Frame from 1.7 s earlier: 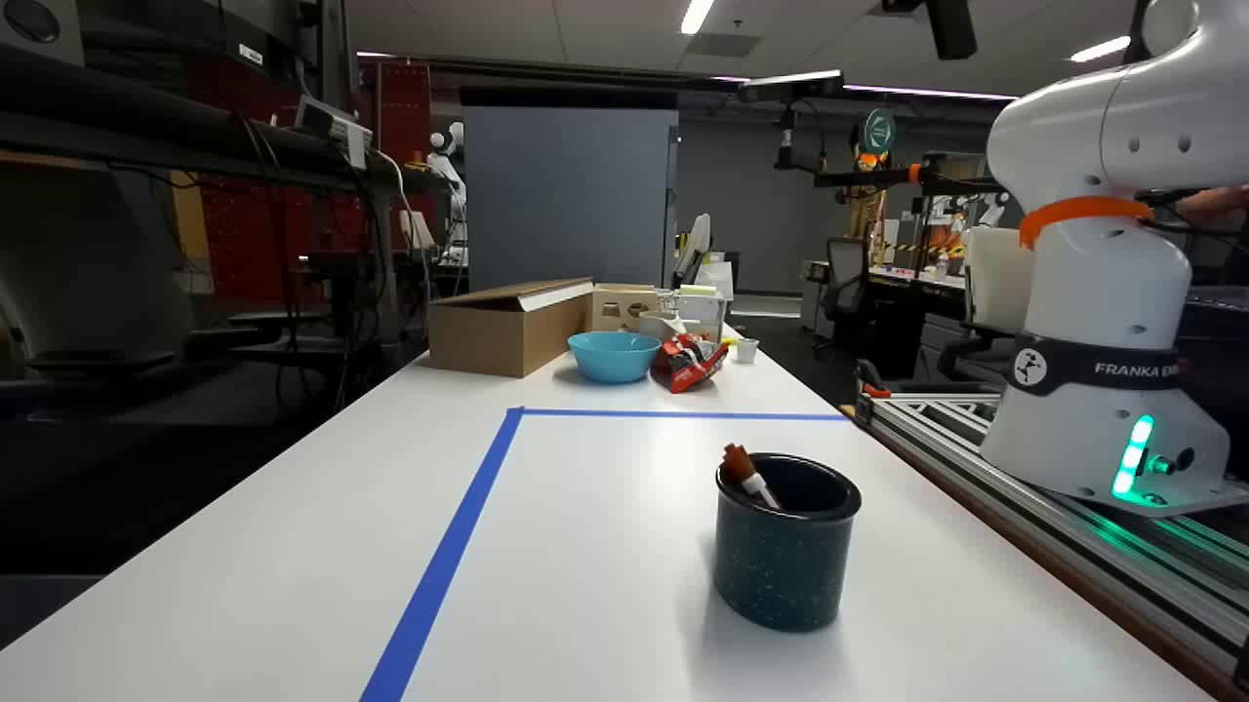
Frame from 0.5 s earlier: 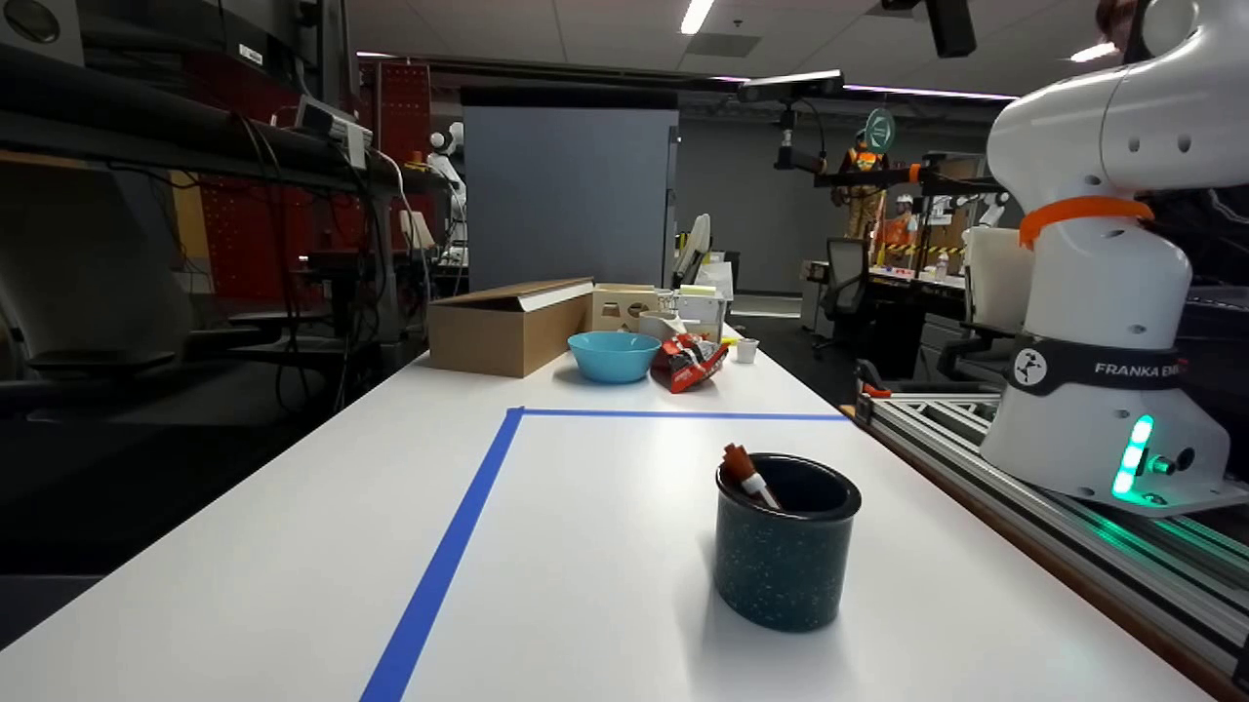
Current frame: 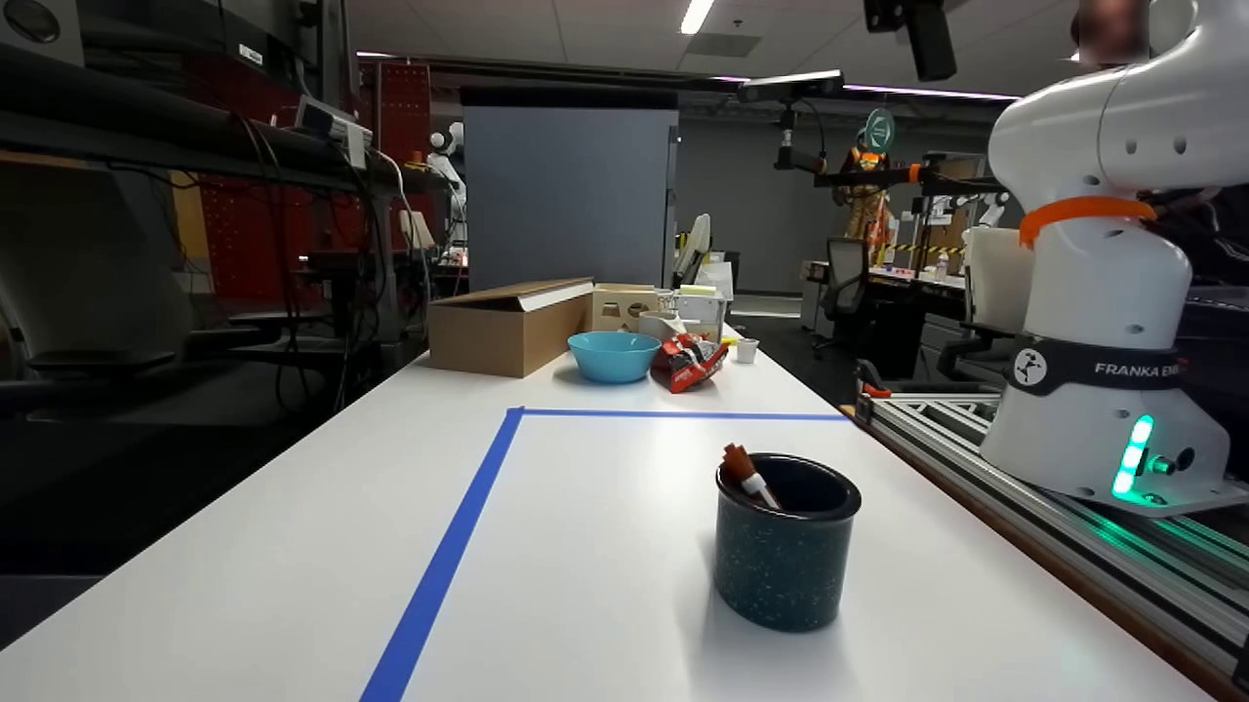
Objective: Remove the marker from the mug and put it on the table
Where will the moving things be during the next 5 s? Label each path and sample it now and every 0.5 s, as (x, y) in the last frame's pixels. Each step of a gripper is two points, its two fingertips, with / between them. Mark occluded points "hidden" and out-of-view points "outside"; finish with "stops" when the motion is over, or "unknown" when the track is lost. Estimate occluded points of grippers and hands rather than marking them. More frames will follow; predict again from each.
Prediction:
gripper: (935, 80)/outside (875, 155)/(963, 92) (895, 233)/(907, 226) (879, 302)/(840, 333) (877, 332)/(831, 380) (843, 347)/(791, 395) (765, 351)/(709, 382) (787, 372)/(735, 407) (792, 410)/(756, 438) (797, 444)/(764, 472) (808, 456)/(772, 487)

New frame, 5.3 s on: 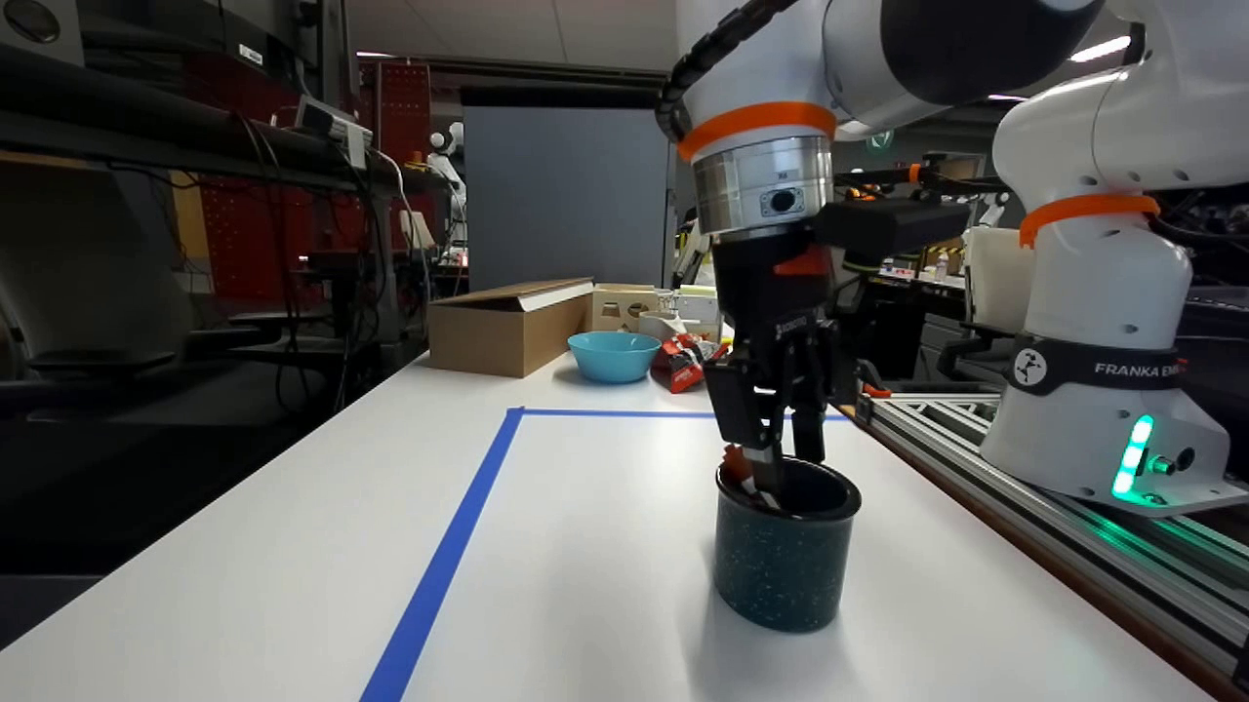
red-capped marker: (779, 511) (779, 511) (779, 511) (765, 515) (751, 519) (744, 523) (751, 526) (850, 451) (928, 332) (860, 326) (769, 337)
dark green speckled mug: (784, 540) (784, 540) (784, 540) (771, 545) (757, 550) (748, 552) (757, 560) (805, 580) stops
gripper: (806, 458)/(771, 488) (797, 456)/(763, 489) (777, 457)/(747, 491) (766, 460)/(737, 493) (754, 485)/(725, 519) (724, 508)/(712, 522) (730, 511)/(720, 524) (811, 423)/(804, 434) (903, 303)/(899, 311) (825, 268)/(817, 273) (754, 318)/(745, 322)

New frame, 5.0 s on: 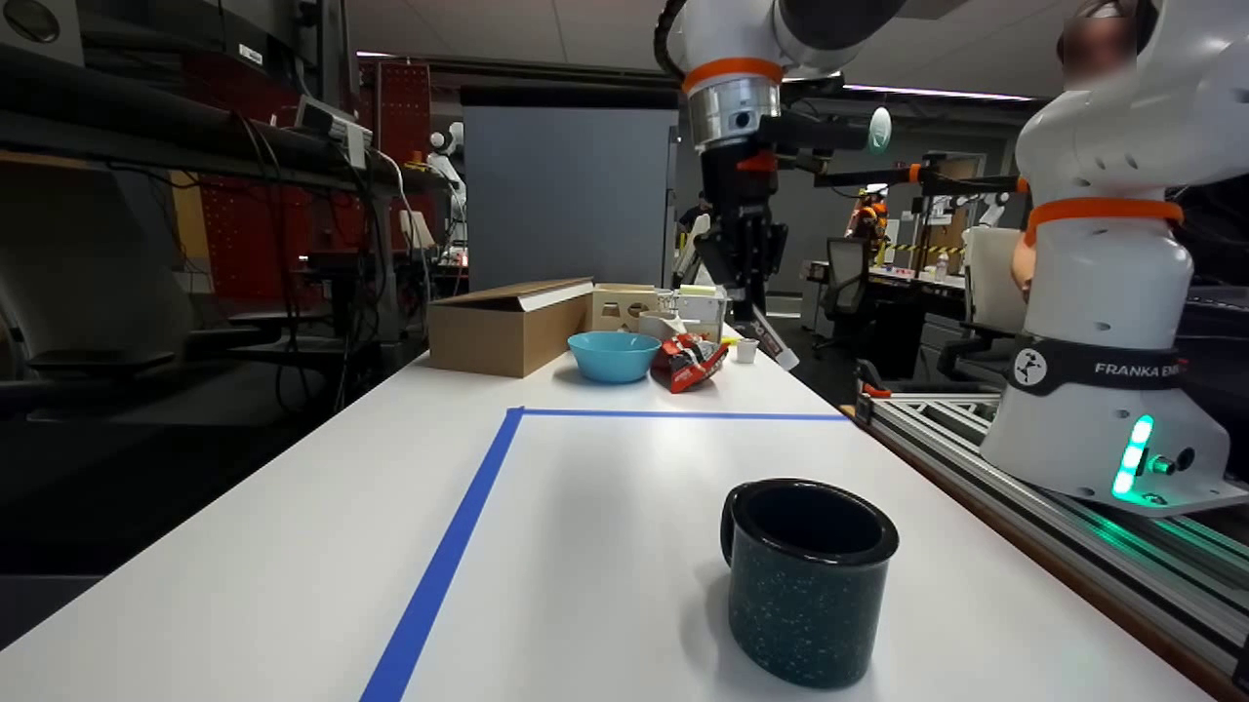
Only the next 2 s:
red-capped marker: (769, 337) (710, 387) (650, 431) (631, 444) (619, 452)
gripper: (754, 318)/(745, 322) (701, 374)/(692, 378) (638, 415)/(629, 421) (612, 442)/(599, 452) (619, 407)/(581, 435)

